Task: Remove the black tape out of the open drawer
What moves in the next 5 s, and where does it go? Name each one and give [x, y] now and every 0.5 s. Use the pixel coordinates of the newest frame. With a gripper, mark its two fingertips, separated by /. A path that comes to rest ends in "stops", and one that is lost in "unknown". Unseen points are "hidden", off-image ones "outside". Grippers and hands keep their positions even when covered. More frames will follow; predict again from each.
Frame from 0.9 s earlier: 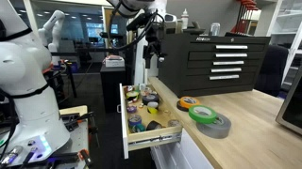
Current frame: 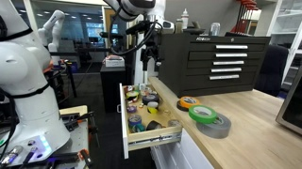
gripper: [157, 72]/[146, 71] [155, 80]/[144, 78] [155, 88]/[144, 84] [154, 90]/[143, 86] [155, 91]/[144, 87] [156, 100]/[144, 95] [157, 107]/[145, 102] [160, 116]/[148, 110] [160, 123]/[148, 116] [159, 125]/[147, 119] [159, 126]/[146, 120]

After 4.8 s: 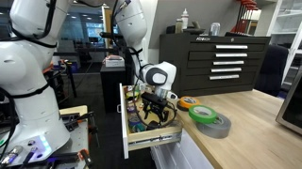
black tape roll: [154, 127] [154, 127] [154, 127] [155, 125] [158, 121] [162, 105] [169, 87] [180, 82] [190, 91] [192, 97] [192, 99]
gripper: [159, 126]/[147, 119] [158, 126]/[145, 120] [155, 127]/[147, 122] [152, 125]/[149, 124] [152, 121]/[151, 120] [156, 105]/[154, 105] [162, 87]/[161, 87] [174, 84]/[173, 84] [184, 93]/[183, 93] [189, 101]/[184, 100] [194, 98]/[181, 98]

